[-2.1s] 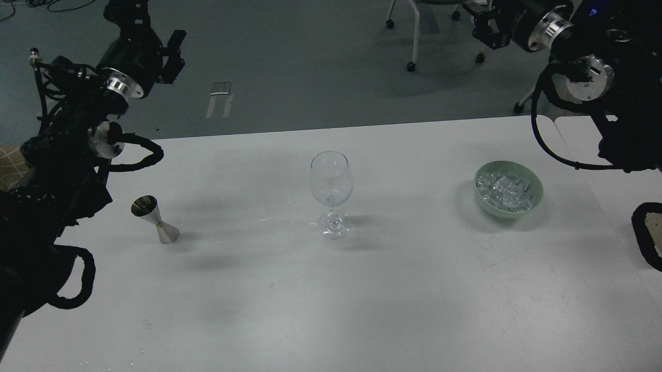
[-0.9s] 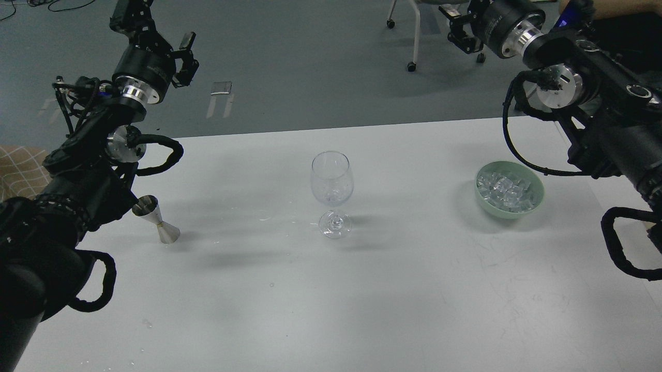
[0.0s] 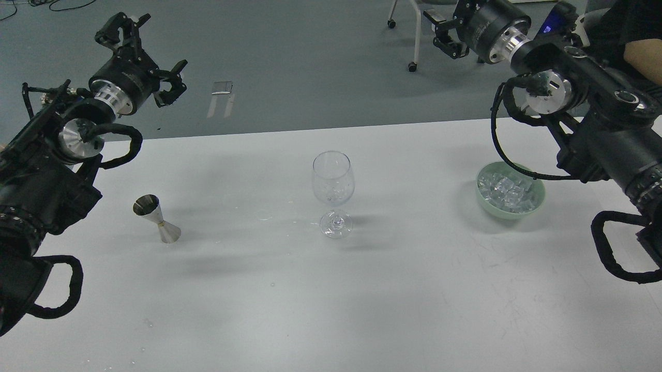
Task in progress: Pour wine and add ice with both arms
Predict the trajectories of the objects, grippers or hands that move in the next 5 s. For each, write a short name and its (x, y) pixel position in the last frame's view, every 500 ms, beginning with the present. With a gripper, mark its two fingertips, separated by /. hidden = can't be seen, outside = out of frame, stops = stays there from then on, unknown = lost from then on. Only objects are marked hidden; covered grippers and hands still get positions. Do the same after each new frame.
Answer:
robot's left gripper: (148, 16)/(183, 59) (174, 18)/(202, 64) (167, 8)/(200, 56) (168, 17)/(201, 69) (120, 24)/(160, 74) (74, 53)/(124, 103) (49, 162)/(102, 194) (100, 210)/(149, 232) (113, 235)/(158, 253) (137, 220)/(179, 236) (136, 206)/(176, 220)
robot's right gripper: outside/(428, 11) outside/(431, 3) outside outside outside outside outside outside/(473, 4) outside/(469, 13) stops

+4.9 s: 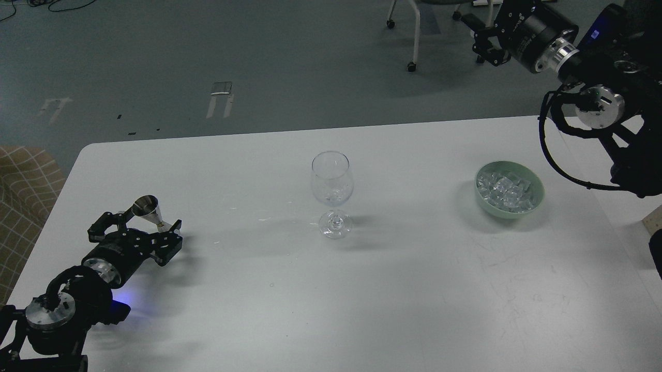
steel jigger: (156, 219) (156, 219) (155, 219) (155, 218) (164, 202) (176, 172) (190, 143) (243, 114) (276, 124) (279, 129) (282, 130)
robot's left gripper: (136, 207)/(176, 221) (145, 206)/(175, 216) (147, 206)/(170, 213) (156, 207)/(167, 211) (161, 205)/(164, 206) (168, 176)/(168, 176) (196, 140)/(196, 140) (253, 109)/(253, 109) (290, 119)/(290, 119) (289, 123)/(289, 123) (294, 127)/(294, 127)

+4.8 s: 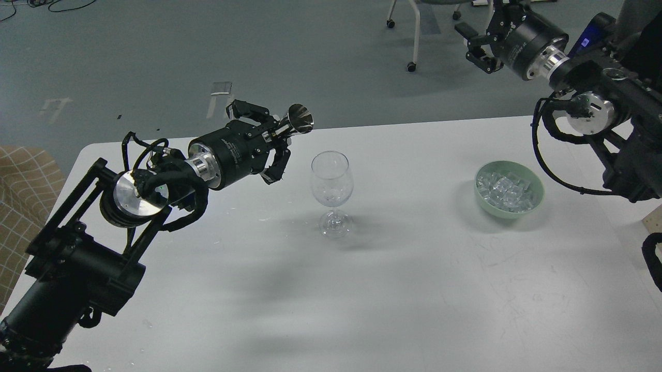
steel jigger: (281, 129) (284, 132) (290, 132) (288, 131) (290, 136) (292, 133) (291, 126) (270, 99) (198, 112) (173, 157) (161, 203)
robot's left gripper: (293, 124)/(293, 124) (292, 126)/(292, 126) (297, 125)/(297, 125) (292, 121)/(292, 121) (296, 127)/(296, 127) (293, 116)/(293, 117) (303, 107)/(303, 108) (290, 89)/(290, 91) (202, 102)/(205, 104) (173, 189)/(180, 192) (156, 198)/(170, 203)

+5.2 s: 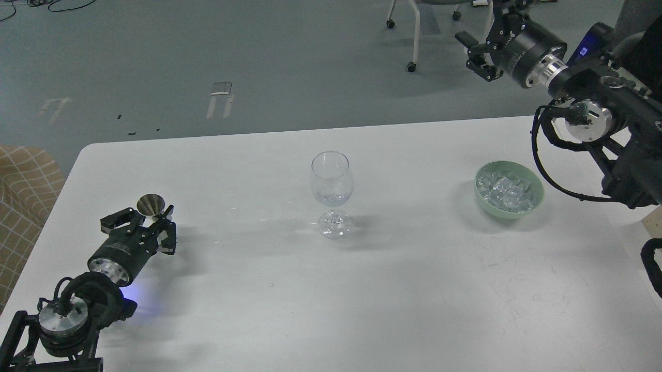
robot's left gripper: (153, 201)/(170, 207) (142, 197)/(178, 210) (131, 201)/(174, 217) (93, 234)/(138, 251) outside/(49, 241) (32, 93)/(74, 137) (91, 32)/(118, 80) (108, 18)/(138, 63) (112, 19)/(142, 64) (114, 22)/(143, 66) (113, 24)/(143, 68)
robot's right gripper: outside/(460, 34) outside/(460, 33) outside/(460, 33) outside/(461, 34) outside/(487, 43) (505, 59)/(526, 82) (515, 133)/(551, 124) (519, 180)/(555, 167) (494, 185)/(516, 174) (492, 186)/(514, 174) (493, 188)/(511, 178)

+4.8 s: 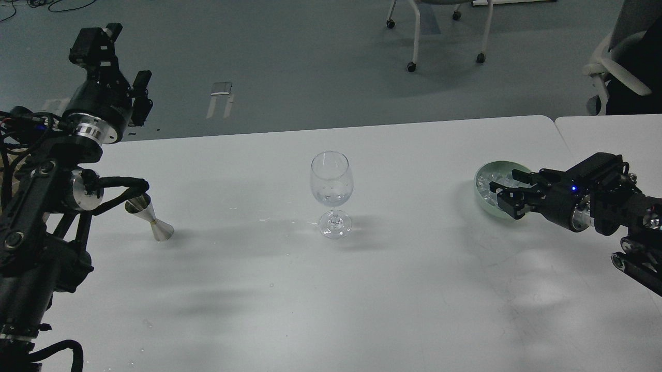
clear ice cube: (502, 183) (502, 183) (502, 182) (502, 181) (480, 151) (426, 122) (370, 123) (336, 146) (330, 178) (330, 192) (330, 192)
robot's right gripper: (492, 190)/(511, 179) (496, 186)/(512, 177) (495, 187)/(512, 178) (499, 188)/(504, 186) (502, 133)/(506, 130) (432, 107)/(436, 102) (353, 140)/(357, 135) (326, 158)/(329, 152) (314, 169)/(323, 154) (311, 173)/(327, 146) (355, 4)/(390, 1)

